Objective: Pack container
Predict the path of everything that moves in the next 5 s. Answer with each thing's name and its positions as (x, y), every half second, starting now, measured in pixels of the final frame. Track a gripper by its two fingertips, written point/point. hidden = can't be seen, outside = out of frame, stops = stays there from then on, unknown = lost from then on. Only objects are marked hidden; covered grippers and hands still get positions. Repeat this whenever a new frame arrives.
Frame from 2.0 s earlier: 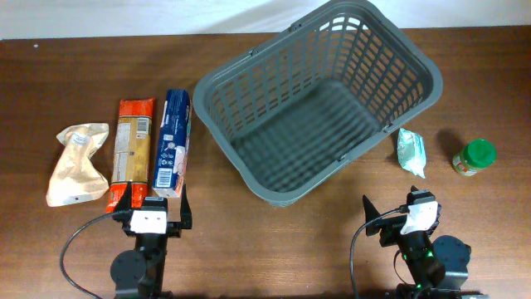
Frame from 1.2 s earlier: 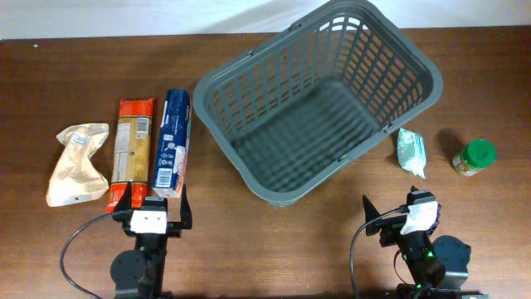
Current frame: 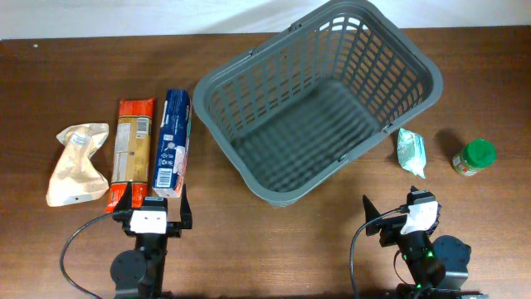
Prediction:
grey plastic basket: (318, 102) (318, 102) (318, 102) (318, 102) (318, 102) (318, 102) (318, 102) (318, 102) (318, 100) (320, 95) (322, 87)
robot's left gripper: (135, 184)/(182, 185) (149, 191)/(192, 192) (121, 143)/(172, 142) (141, 128)/(174, 127) (176, 159)/(176, 159) (236, 204)/(236, 204) (292, 218)/(292, 218) (309, 205)/(309, 205) (305, 210)/(305, 210) (289, 190)/(289, 190) (258, 157)/(258, 157)
robot's right gripper: (367, 196)/(408, 188) (361, 200)/(398, 192) (402, 155)/(455, 149) (409, 113)/(439, 110) (428, 78)/(428, 78) (416, 75)/(416, 75) (410, 84)/(410, 84) (415, 89)/(415, 89) (412, 93)/(413, 93) (412, 103)/(412, 103) (396, 108)/(396, 108)

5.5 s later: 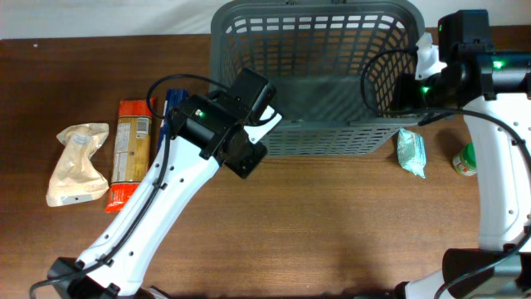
grey plastic basket: (324, 79) (324, 79) (324, 79) (320, 79) (305, 79) (298, 79) stops
robot's left gripper: (240, 154)/(240, 154) (184, 148)/(184, 148) (158, 158)/(158, 158) (158, 161)/(158, 161) (158, 160)/(158, 160) (157, 160)/(158, 160) (146, 141)/(167, 145) (108, 132)/(165, 138) (127, 138)/(169, 139) (163, 149)/(193, 152) (173, 151)/(176, 151)
robot's right gripper: (394, 104)/(394, 104) (431, 57)/(431, 57) (442, 64)/(442, 64) (428, 59)/(429, 59) (415, 57)/(415, 57) (411, 66)/(411, 66) (471, 78)/(471, 78) (455, 96)/(494, 106) (431, 123)/(482, 128) stops

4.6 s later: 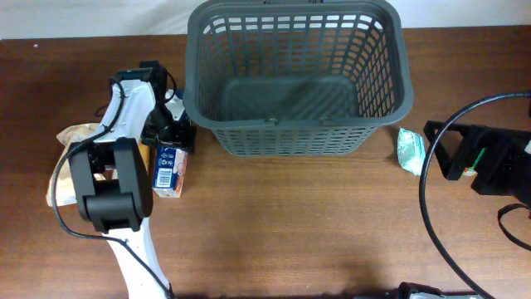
blue tissue multipack: (172, 143) (168, 140) (128, 69) (174, 57) (243, 65) (297, 73) (290, 84) stops
robot's left gripper: (166, 148)/(192, 151) (171, 151)/(174, 152) (117, 56)/(122, 58) (238, 7)/(241, 14) (284, 51)/(283, 56) (284, 73)/(284, 78) (261, 20)/(280, 61) (113, 34)/(169, 52) (101, 128)/(143, 126) (121, 151)/(158, 149) (118, 150)/(155, 149)
robot's right gripper: (429, 127)/(480, 132) (429, 126)/(480, 131) (429, 126)/(480, 132) (427, 125)/(477, 132) (420, 129)/(467, 139) (420, 129)/(467, 138) (420, 129)/(467, 138) (420, 125)/(468, 134) (431, 114)/(481, 128) (446, 107)/(500, 122) (434, 107)/(484, 120)

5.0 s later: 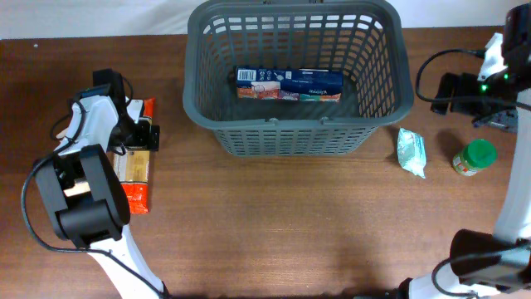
orange spaghetti packet: (131, 155) (125, 122) (119, 85) (161, 68) (218, 85) (275, 101) (289, 115) (288, 121) stops
robot's left gripper: (118, 150)/(155, 149) (134, 152)/(135, 152) (121, 96)/(123, 97) outside/(196, 2) (289, 64)/(289, 67) (286, 105)/(286, 108) (277, 81)/(286, 107) (160, 33)/(193, 55) (92, 115)/(122, 114) (66, 163)/(107, 154) (59, 182)/(97, 170)
robot's right gripper: (434, 107)/(485, 120) (432, 108)/(481, 120) (432, 108)/(482, 121) (433, 108)/(482, 121) (432, 108)/(482, 121) (433, 108)/(482, 121) (436, 101)/(486, 113) (455, 68)/(508, 80) (502, 90)/outside (515, 95)/outside (515, 95)/outside

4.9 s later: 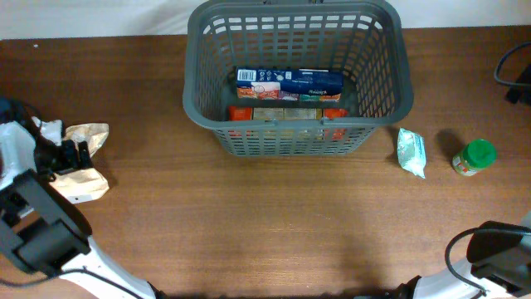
beige paper pouch: (78, 165) (80, 160) (78, 116) (156, 10) (348, 74) (339, 109) (333, 115) stops
robot's left gripper: (53, 179)/(92, 167) (77, 179)/(86, 177) (78, 127)/(80, 127) outside (313, 56)/(313, 57) (319, 105)/(319, 106) (323, 104)/(324, 114) (301, 38)/(322, 79) outside/(210, 13) (42, 75)/(97, 72) (74, 112)/(120, 106)
robot's right gripper: (515, 95)/outside (515, 95)/outside (514, 95)/outside (514, 95)/outside (514, 95)/outside (514, 95)/outside (514, 95)/outside (514, 95)/outside (514, 94)/outside (489, 84)/outside (436, 108)/(475, 125)

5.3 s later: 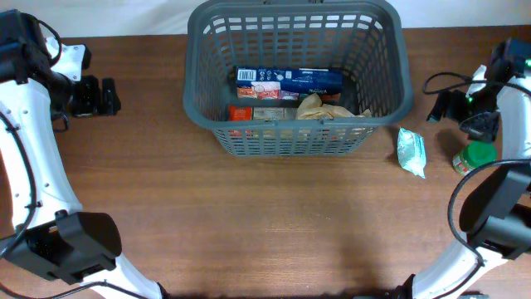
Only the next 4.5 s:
green-lidded jar: (474, 157) (474, 157) (474, 157) (474, 157) (474, 157) (474, 157) (472, 157) (470, 159) (496, 124) (416, 63)
robot's right gripper: (431, 118)/(467, 134) (458, 124)/(494, 144) (463, 138)/(498, 163) (455, 145)/(487, 170) (458, 146)/(484, 167) (458, 146)/(484, 167) (462, 150)/(481, 166) (462, 153)/(479, 167) (489, 115)/(507, 131) (428, 40)/(458, 46)

